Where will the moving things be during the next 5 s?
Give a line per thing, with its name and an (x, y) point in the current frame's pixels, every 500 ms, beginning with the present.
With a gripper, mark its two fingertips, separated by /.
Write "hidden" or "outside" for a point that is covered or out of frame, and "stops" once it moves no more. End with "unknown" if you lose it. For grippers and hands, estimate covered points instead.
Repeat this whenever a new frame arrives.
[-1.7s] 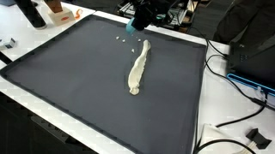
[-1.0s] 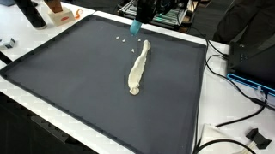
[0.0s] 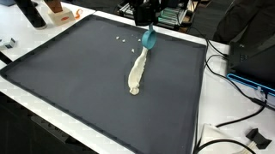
teal measuring spoon: (150, 37) (152, 41) (153, 45) (152, 46) (148, 49) (146, 53) (143, 55) (140, 57) (137, 56) (135, 53) (139, 42)
gripper: (143, 23)/(154, 25) (144, 30)/(153, 30) (145, 32)/(152, 31) (142, 34)/(149, 32) (138, 37)/(145, 34) (136, 41)/(142, 38) (132, 44)/(138, 41) (130, 44)/(135, 41) (127, 42)/(132, 39) (124, 39)/(130, 37) (128, 27)/(135, 25)

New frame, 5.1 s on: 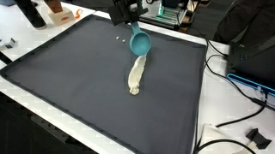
teal measuring spoon: (139, 40) (145, 26) (151, 14) (155, 7) (157, 2) (160, 3) (160, 7) (151, 25) (141, 44) (135, 58) (134, 61)
gripper: (129, 24)/(136, 22) (135, 8)/(143, 6) outside outside outside outside outside (127, 13)/(137, 8) (122, 40)/(130, 36) (122, 52)/(129, 48) (121, 55)/(127, 51)

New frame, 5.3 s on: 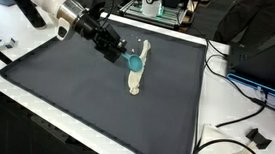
teal measuring spoon: (133, 62) (132, 64) (131, 66) (131, 66) (132, 66) (132, 66) (133, 66) (134, 64) (135, 57) (137, 47) (136, 41)
gripper: (120, 57)/(126, 52) (119, 60)/(123, 56) (119, 62)/(122, 58) (118, 62)/(122, 59) (119, 63)/(122, 60) (119, 63)/(122, 60) (120, 62)/(123, 59) (120, 61)/(124, 57) (121, 53)/(125, 49) (121, 40)/(127, 38) (123, 31)/(131, 32)

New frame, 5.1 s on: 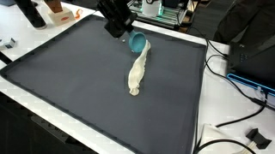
teal measuring spoon: (136, 41) (131, 37) (129, 39) (127, 41) hidden hidden hidden (109, 45) (111, 47) (113, 51) (113, 59)
gripper: (123, 30)/(130, 31) (120, 24)/(128, 28) (119, 22)/(128, 27) (119, 29)/(126, 37) (120, 30)/(125, 40) (117, 31)/(122, 42) (113, 37)/(117, 47) (112, 41)/(117, 52) (113, 44)/(118, 54) (116, 46)/(122, 56) (116, 54)/(124, 64)

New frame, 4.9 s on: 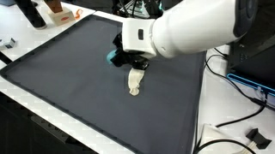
teal measuring spoon: (113, 56) (112, 66) (117, 69) (122, 71) (131, 70) (145, 69) (148, 65) (148, 62) (149, 63) (149, 64) (151, 66)
gripper: (116, 52)/(124, 61) (115, 59)/(125, 68) (115, 61)/(128, 68) (120, 59)/(133, 64) (126, 57)/(141, 59) (136, 58)/(150, 56) (137, 55)/(149, 52) (136, 54)/(146, 51) (136, 54)/(144, 51) (136, 57)/(144, 54) (137, 61)/(144, 58)

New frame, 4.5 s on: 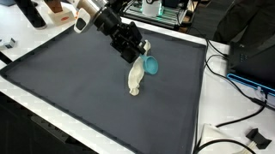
teal measuring spoon: (149, 64) (151, 66) (152, 69) (154, 70) (153, 69) (153, 62) (150, 51) (140, 35) (137, 20) (133, 21) (129, 26)
gripper: (136, 57)/(144, 54) (137, 61)/(144, 58) (139, 63)/(146, 61) (141, 63)/(147, 62) (139, 61)/(145, 61) (141, 53)/(147, 54) (140, 36)/(147, 40) (132, 19)/(140, 24) (130, 3)/(139, 10) outside/(142, 3) outside/(140, 6)

